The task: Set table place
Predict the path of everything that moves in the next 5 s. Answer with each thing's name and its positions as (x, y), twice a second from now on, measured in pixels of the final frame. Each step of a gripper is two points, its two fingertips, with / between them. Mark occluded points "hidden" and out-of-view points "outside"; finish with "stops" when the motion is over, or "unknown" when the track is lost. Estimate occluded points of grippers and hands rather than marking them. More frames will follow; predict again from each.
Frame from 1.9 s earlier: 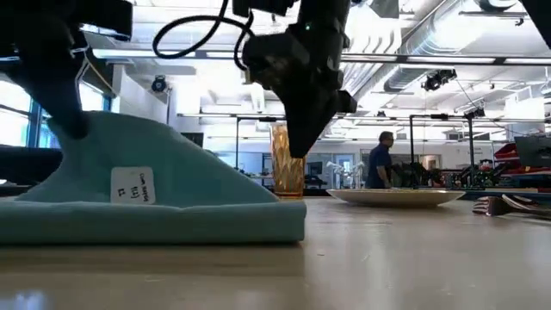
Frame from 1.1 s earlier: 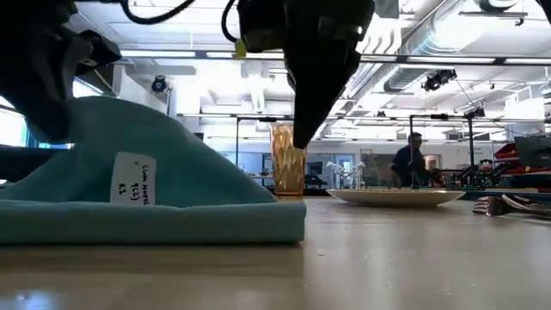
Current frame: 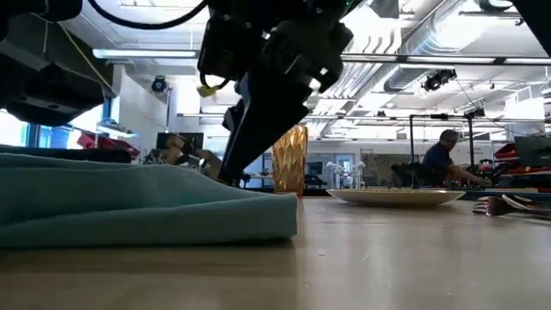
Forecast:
teal cloth napkin: (125, 205) (125, 205) (125, 205) (129, 190) (136, 167) (141, 162) (144, 183) (137, 191) stops
left gripper: (0, 185)/(0, 181) (0, 185)/(0, 181) (0, 185)/(0, 181) (11, 155)/(13, 150) (28, 109)/(34, 104) (33, 100)/(40, 95) (18, 147)/(26, 141) (17, 157)/(25, 152) (22, 156)/(30, 151) stops
right gripper: (224, 183)/(220, 179) (236, 201)/(229, 195) (238, 203)/(232, 198) (244, 177)/(238, 172) (251, 137)/(245, 132) (257, 125)/(251, 120) (260, 155)/(254, 150) (263, 161)/(257, 156) (270, 177)/(261, 171) (275, 181)/(269, 176) (291, 181)/(285, 174)

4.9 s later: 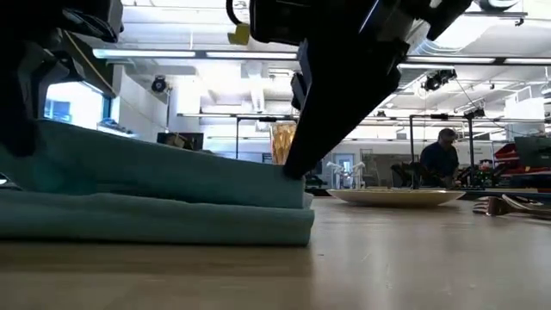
teal cloth napkin: (139, 192) (139, 193) (151, 147) (159, 150) (145, 159) (147, 163) (166, 165) (174, 157) (147, 163) (155, 180) (155, 199)
left gripper: (23, 156)/(31, 151) (23, 155)/(30, 150) outside (79, 118)/(85, 114) (45, 77)/(52, 72) (69, 76)/(75, 71) (96, 100)/(101, 96) (83, 98)/(89, 94) (59, 67)/(65, 62) (80, 117)/(86, 112) (79, 155)/(86, 151)
right gripper: (293, 179)/(287, 173) (283, 187)/(277, 180) (302, 78)/(302, 73) (280, 72)/(285, 68) (247, 102)/(252, 98) (253, 102)/(257, 99) (259, 78)/(264, 75) (260, 53)/(264, 50) (265, 120)/(270, 116) (260, 128)/(264, 125) (262, 146)/(262, 143)

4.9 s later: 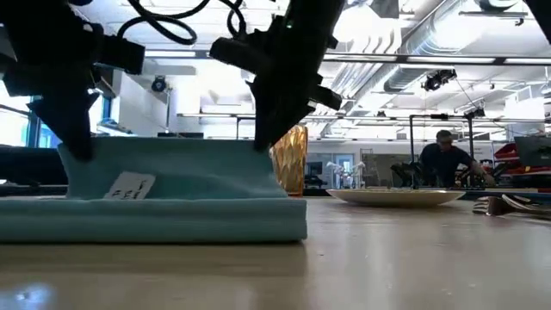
teal cloth napkin: (157, 195) (149, 215) (148, 219) (148, 219) (148, 219) (148, 222) (148, 197) (156, 157) (176, 93) (182, 148) (172, 175)
left gripper: (84, 160)/(90, 156) (63, 136)/(73, 131) (12, 116)/(14, 111) (0, 150)/(0, 144) (0, 198)/(0, 189) (0, 237)/(0, 228) (0, 191)/(0, 185) (0, 164)/(0, 159) outside (88, 13)/(95, 10) (44, 90)/(47, 87)
right gripper: (259, 152)/(263, 149) (273, 122)/(258, 118) (264, 108)/(249, 91) (256, 146)/(243, 131) (250, 197)/(238, 189) (247, 251)/(242, 238) (258, 198)/(254, 187) (265, 166)/(261, 157) outside (299, 30)/(306, 26) (300, 119)/(302, 112)

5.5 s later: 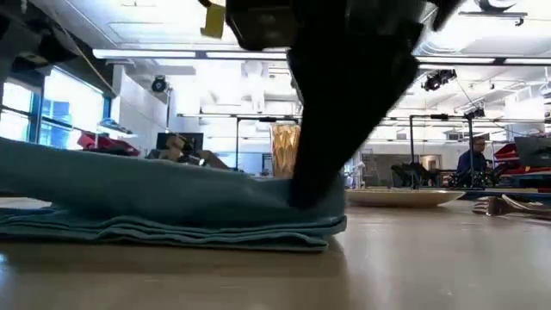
teal cloth napkin: (162, 202) (170, 214) (170, 214) (170, 215) (170, 215) (170, 215) (167, 218) (222, 186) (278, 155) (306, 143) (292, 161)
left gripper: (0, 168)/(0, 164) (0, 103)/(0, 99) (95, 139)/(100, 133) (72, 183)/(78, 180) outside outside outside outside outside outside outside
right gripper: (300, 208)/(298, 198) (297, 125)/(283, 107) (302, 95)/(272, 59) (309, 80)/(266, 24) (325, 160)/(272, 130) (319, 165)/(290, 146) (315, 211)/(306, 208) (323, 157)/(315, 155) (332, 104)/(325, 102) (330, 84)/(324, 83) (312, 117)/(306, 115)

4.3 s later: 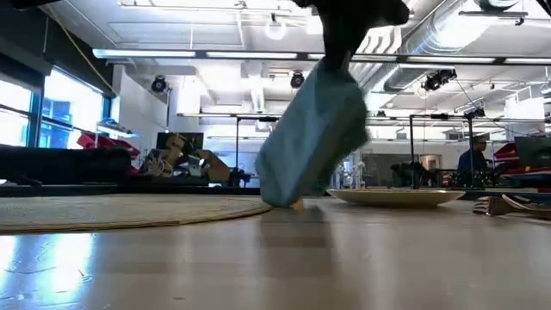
teal cloth napkin: (311, 136) (298, 154) (284, 171) (271, 173) (257, 115) (246, 96) (241, 137) (269, 155) (320, 159) (371, 162) (388, 135)
round woven placemat: (116, 212) (116, 212) (116, 212) (116, 212) (118, 212) (119, 213) (119, 213) (123, 215) (129, 218) (135, 221) (131, 214)
left gripper: outside outside outside outside outside outside outside outside outside (87, 204)/(95, 201) (93, 170)/(101, 168)
right gripper: (337, 71)/(331, 70) (319, 104)/(313, 102) (302, 136)/(296, 134) (288, 162)/(282, 160) outside outside (252, 102)/(246, 100) (287, 103)/(284, 100) (344, 104)/(346, 100) (401, 105)/(408, 101) (465, 63)/(475, 59)

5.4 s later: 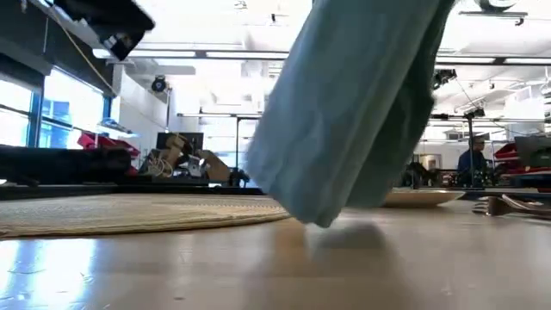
teal cloth napkin: (349, 96) (312, 69) (343, 71) (346, 74) (228, 152) (163, 183) (149, 183) (163, 166) (207, 123) (218, 124) (226, 121)
left gripper: (119, 59)/(125, 53) (171, 75)/(177, 71) (204, 111)/(215, 96) (220, 116)/(224, 65) (145, 109)/(153, 87) (80, 112)/(91, 103) (56, 117)/(68, 108) (60, 106)/(70, 99) (122, 94)/(128, 89) (145, 106)/(152, 101) (157, 109)/(163, 105)
right gripper: outside outside outside outside outside (271, 127)/(265, 121) (255, 169)/(250, 163) (269, 157)/(270, 150) (287, 97)/(292, 92) (290, 83)/(296, 80) (272, 94)/(278, 90)

